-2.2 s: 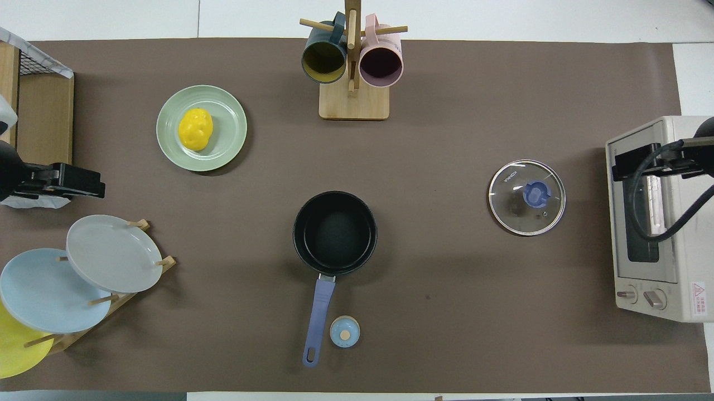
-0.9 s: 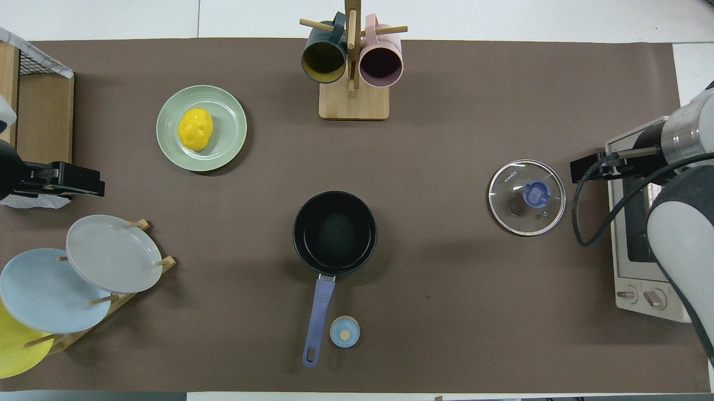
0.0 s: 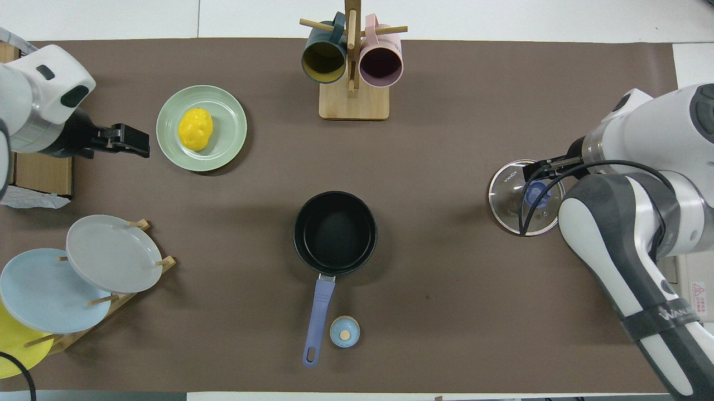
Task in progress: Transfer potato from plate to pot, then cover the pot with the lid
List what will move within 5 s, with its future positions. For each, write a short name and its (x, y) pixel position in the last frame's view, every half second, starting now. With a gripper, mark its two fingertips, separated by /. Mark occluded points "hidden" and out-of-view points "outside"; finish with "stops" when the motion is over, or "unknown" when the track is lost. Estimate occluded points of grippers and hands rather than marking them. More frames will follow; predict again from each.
yellow potato: (195, 129) (195, 129) (195, 129) (195, 129) (195, 129) (191, 126) (182, 118) (308, 217) (326, 233) hidden hidden
glass lid with blue knob: (527, 197) (527, 197) (527, 197) (527, 198) (527, 200) (528, 197) (530, 189) (521, 190) (499, 193) (465, 199) (457, 200)
robot's left gripper: (144, 149)/(92, 151) (188, 129)/(145, 130) (210, 125)/(171, 124) (214, 125)/(176, 121) (212, 128)/(179, 125) (206, 119)/(179, 117) (218, 126)/(183, 130) (319, 201)/(286, 202) (345, 229)/(317, 230) (350, 243)/(322, 243) (353, 244)/(320, 244)
robot's right gripper: (575, 167)/(529, 175) (556, 176)/(515, 184) (555, 182)/(515, 191) (552, 185)/(514, 195) (546, 188)/(520, 196) (547, 185)/(520, 194) (550, 167)/(519, 178) (549, 172)/(512, 185) (509, 180)/(471, 190) (493, 183)/(454, 192) (478, 186)/(441, 194)

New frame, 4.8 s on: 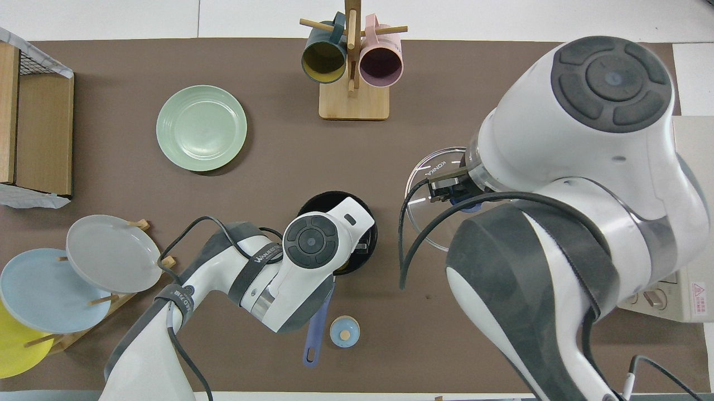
glass lid with blue knob: (459, 200) (451, 200) (385, 213) hidden hidden hidden hidden hidden (335, 233) stops
robot's left gripper: (349, 245)/(322, 245) (348, 228)/(305, 229) (243, 166)/(191, 169) (134, 155)/(80, 156) (115, 160)/(57, 160) (106, 161)/(46, 161) (112, 168)/(53, 170) stops
robot's right gripper: (484, 185)/(446, 193) (478, 185)/(440, 194) (409, 201)/(372, 206) (339, 229)/(306, 233) (344, 223)/(314, 228) (346, 226)/(316, 230) (349, 227)/(319, 232) (353, 225)/(316, 230) (383, 200)/(333, 203) (504, 184)/(445, 193) (636, 199)/(567, 208)

